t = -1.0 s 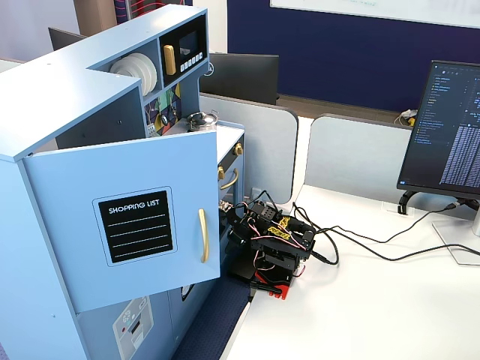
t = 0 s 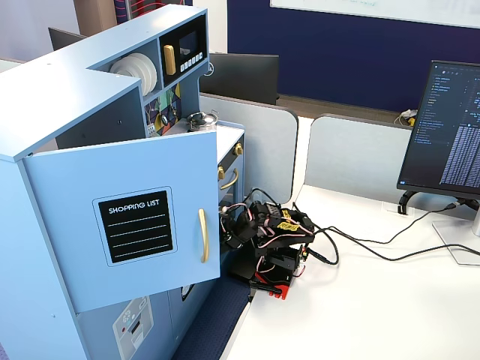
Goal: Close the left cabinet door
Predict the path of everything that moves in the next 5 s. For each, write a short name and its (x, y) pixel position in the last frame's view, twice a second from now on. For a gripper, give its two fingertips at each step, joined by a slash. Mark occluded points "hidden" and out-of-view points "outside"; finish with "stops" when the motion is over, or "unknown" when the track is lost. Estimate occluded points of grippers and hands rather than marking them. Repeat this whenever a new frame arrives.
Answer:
blue cabinet door with shopping list: (132, 217) (132, 217) (132, 217) (131, 215) (130, 213) (121, 207) (110, 200) (98, 193) stops
black robot gripper: (209, 254)/(214, 259) (225, 267)/(232, 273) (240, 281)/(251, 286) (222, 288)/(230, 295) (203, 295)/(210, 303) (189, 274)/(195, 283) (176, 246)/(181, 256) (163, 218)/(167, 228) (213, 240)/(216, 246) (226, 250)/(229, 254) (226, 250)/(229, 254)

